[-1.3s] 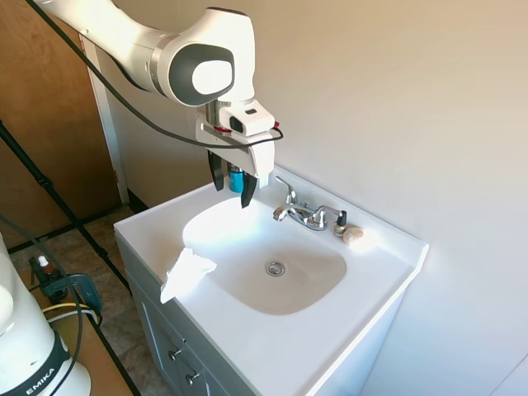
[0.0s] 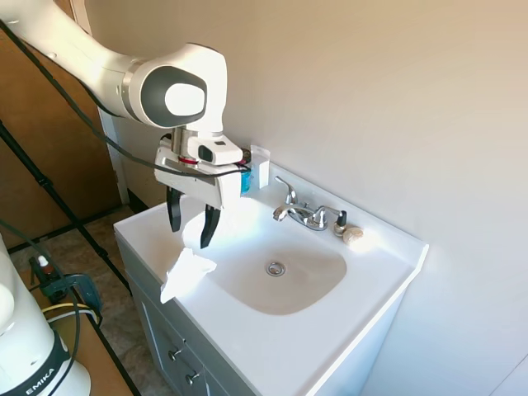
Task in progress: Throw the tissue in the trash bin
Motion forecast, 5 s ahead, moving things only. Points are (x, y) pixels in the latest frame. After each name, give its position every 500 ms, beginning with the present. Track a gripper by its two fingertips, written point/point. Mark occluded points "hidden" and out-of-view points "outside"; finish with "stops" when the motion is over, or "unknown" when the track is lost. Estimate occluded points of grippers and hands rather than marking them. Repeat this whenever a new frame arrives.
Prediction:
white tissue: (186, 274) (186, 274) (186, 274) (186, 271) (187, 247) (179, 205) (166, 179) (162, 185) (160, 196) hidden hidden
gripper: (205, 243)/(179, 229) (199, 260)/(173, 247) (199, 269)/(173, 254) (194, 265)/(179, 256) (192, 250)/(189, 248) (179, 195)/(179, 195) (165, 168)/(165, 168) (159, 183)/(159, 183) (157, 191)/(157, 191) (164, 190)/(156, 188) (178, 172)/(163, 168)

